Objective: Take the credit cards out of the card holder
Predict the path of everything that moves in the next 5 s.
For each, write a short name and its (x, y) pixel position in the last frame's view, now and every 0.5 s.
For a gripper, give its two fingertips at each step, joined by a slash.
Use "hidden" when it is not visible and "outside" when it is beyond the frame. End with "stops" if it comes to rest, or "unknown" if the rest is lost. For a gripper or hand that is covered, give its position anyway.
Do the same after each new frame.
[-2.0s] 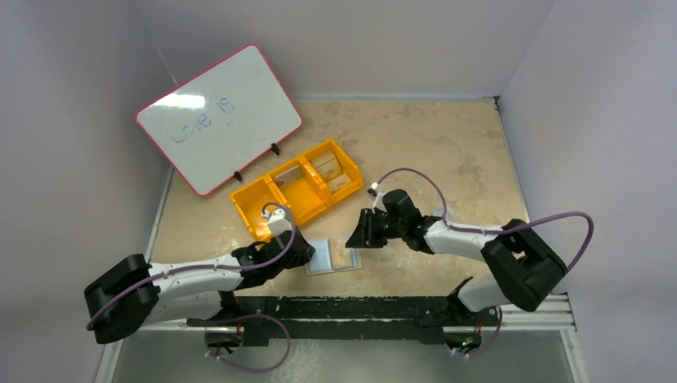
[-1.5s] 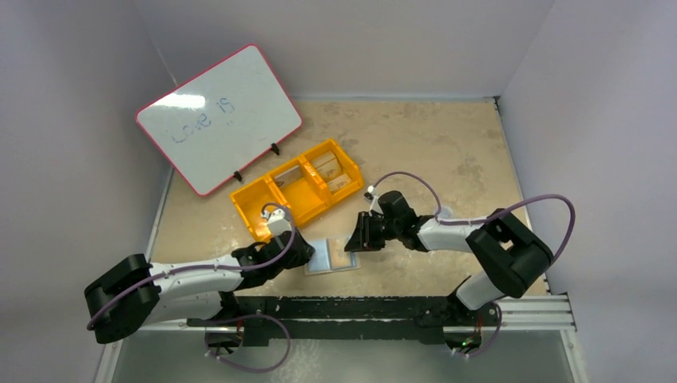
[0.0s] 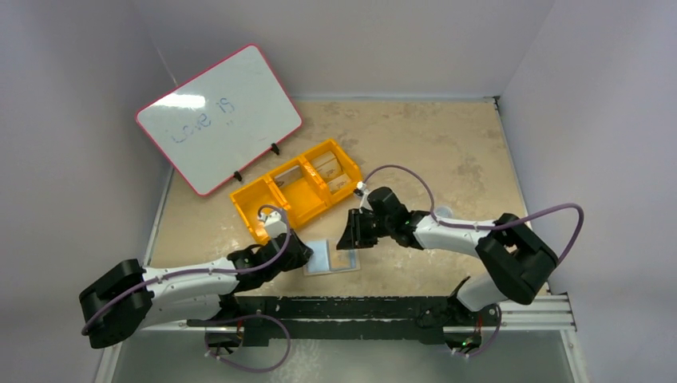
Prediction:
left gripper: (313, 251)/(308, 259) (314, 251)/(308, 260) (314, 252)/(308, 260) (309, 251)/(304, 260) (303, 249)/(298, 259) (299, 249)/(295, 258) (297, 249)/(293, 258) (296, 249)/(293, 259) (297, 253)/(294, 260) (299, 252)/(296, 259) (301, 244)/(298, 253)
right gripper: (336, 246)/(344, 250) (333, 246)/(341, 249) (330, 245)/(338, 248) (324, 243)/(333, 245) (316, 244)/(326, 245) (313, 251)/(326, 256) (315, 260)/(331, 270) (313, 271)/(332, 281) (310, 273)/(330, 281) (311, 262)/(329, 273) (316, 249)/(333, 262)

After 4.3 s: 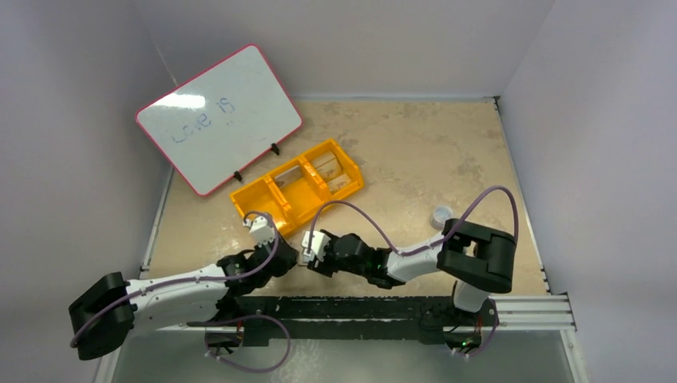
open card holder with blue sleeves: (327, 251) (328, 249) (329, 248) (330, 246) (330, 247) (333, 247) (333, 245) stops
gold card with black stripe: hidden hidden hidden (340, 250) (340, 250) hidden hidden hidden hidden hidden (345, 237)
left gripper: (298, 254)/(295, 261) (301, 247)/(297, 255) (303, 240)/(300, 250) (305, 235)/(301, 245) (304, 236)/(301, 246) (302, 245)/(299, 250) (301, 248)/(298, 252) stops
right gripper: (309, 267)/(328, 276) (314, 254)/(331, 266) (320, 241)/(335, 256) (322, 235)/(337, 252) (318, 246)/(335, 261) (313, 254)/(330, 269) (311, 255)/(330, 272) (312, 254)/(329, 270) (315, 249)/(329, 262) (318, 239)/(330, 250) (322, 231)/(333, 240)

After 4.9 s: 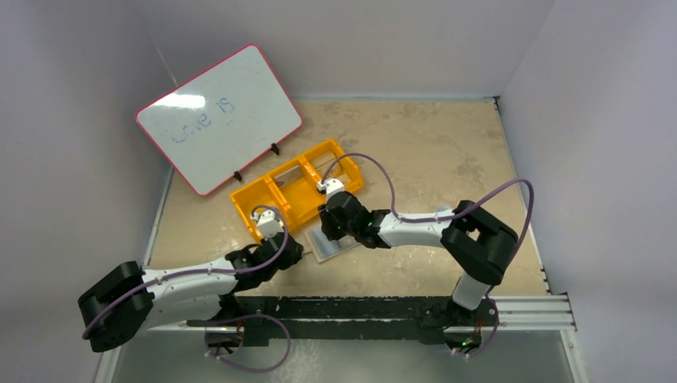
gold card with black stripe: (345, 237) hidden hidden hidden hidden hidden hidden hidden hidden (327, 243) (329, 242)
left gripper: (305, 250)/(303, 254) (305, 250)/(303, 254) (305, 250)/(303, 254) (305, 250)/(303, 254) (305, 250)/(303, 254) (305, 250)/(303, 254) (307, 247)/(304, 253) (312, 241)/(309, 249) (318, 234)/(313, 245) (322, 235)/(318, 246) (320, 242)/(317, 251)
right gripper: (323, 231)/(333, 240) (319, 231)/(330, 242) (316, 232)/(326, 244) (312, 233)/(323, 246) (308, 234)/(319, 249) (311, 235)/(321, 248) (316, 236)/(325, 247) (319, 238)/(329, 247) (323, 241)/(334, 247) (328, 241)/(338, 246) (332, 240)/(341, 243)

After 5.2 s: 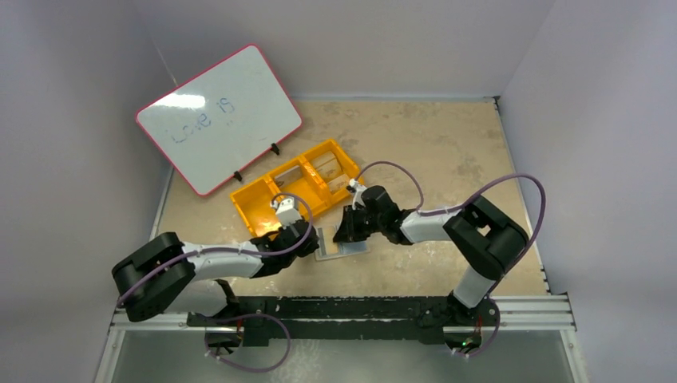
gold card with black stripe: (330, 241) (331, 241) (333, 243) (337, 244) (341, 244) (351, 239) (354, 194) (348, 162) (341, 164) (336, 168) (335, 171)
left gripper: (318, 241)/(315, 250) (320, 240)/(316, 250) (323, 240)/(318, 250) (323, 241)/(319, 250) (324, 242)/(320, 250) (323, 243)/(319, 251) (323, 241)/(318, 251) (317, 234)/(312, 248) (302, 226)/(298, 243) (296, 226)/(293, 244) (294, 226)/(291, 244)
right gripper: (333, 239)/(342, 242) (336, 240)/(341, 243) (340, 243)/(344, 245) (341, 243)/(345, 246) (343, 242)/(347, 245) (353, 237)/(357, 240) (357, 193)/(360, 196) (351, 160)/(355, 163) (345, 160)/(348, 163) (339, 165)/(342, 168) (335, 167)/(339, 171)

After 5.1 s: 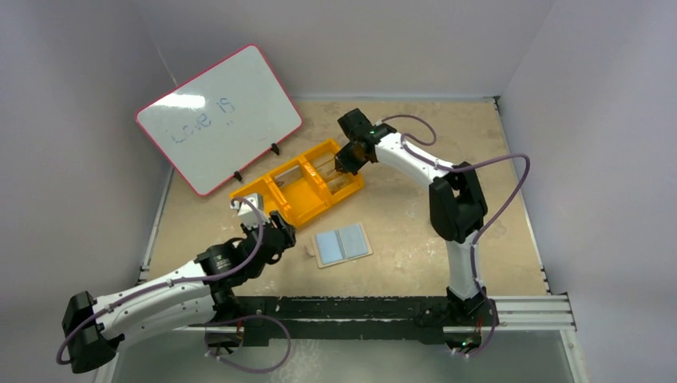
left gripper: (294, 226)/(291, 244) (293, 226)/(290, 245) (292, 226)/(288, 245) (292, 226)/(289, 245) (299, 224)/(295, 242) (311, 231)/(307, 246) (320, 242)/(316, 253) stops
right gripper: (334, 167)/(338, 171) (333, 169)/(338, 173) (331, 168)/(338, 173) (331, 166)/(341, 172) (350, 177)/(360, 184) (358, 204)/(369, 211) (356, 229)/(367, 233) (355, 235)/(366, 238) (355, 235)/(365, 238) (354, 236)/(363, 238) (342, 239)/(352, 241)

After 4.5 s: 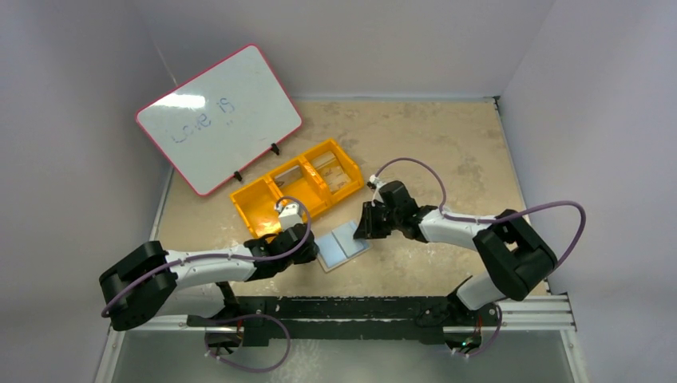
open card holder with blue sleeves: (342, 246) (341, 247) (341, 248) (342, 247) (343, 247) (345, 247) (350, 245) (356, 245) (359, 245) (363, 244) (365, 243)
tan card with grey stripe: hidden hidden (332, 249) (333, 248) (334, 248) (334, 248) (340, 245) (343, 245) (345, 245) (352, 241) (356, 243)
left gripper: (319, 248)/(316, 256) (317, 246)/(314, 255) (314, 244)/(311, 254) (316, 245)/(313, 254) (317, 246)/(314, 255) (318, 246)/(316, 255) (326, 246)/(322, 255) (334, 241)/(330, 251) stops
right gripper: (353, 236)/(363, 238) (341, 240)/(351, 242) (329, 243)/(339, 245) (333, 244)/(341, 247) (337, 245)/(343, 248) (340, 245)/(345, 249) (346, 244)/(350, 246) (349, 245)/(354, 247) (352, 245)/(356, 248) (358, 242)/(362, 245) (364, 241)/(369, 244)

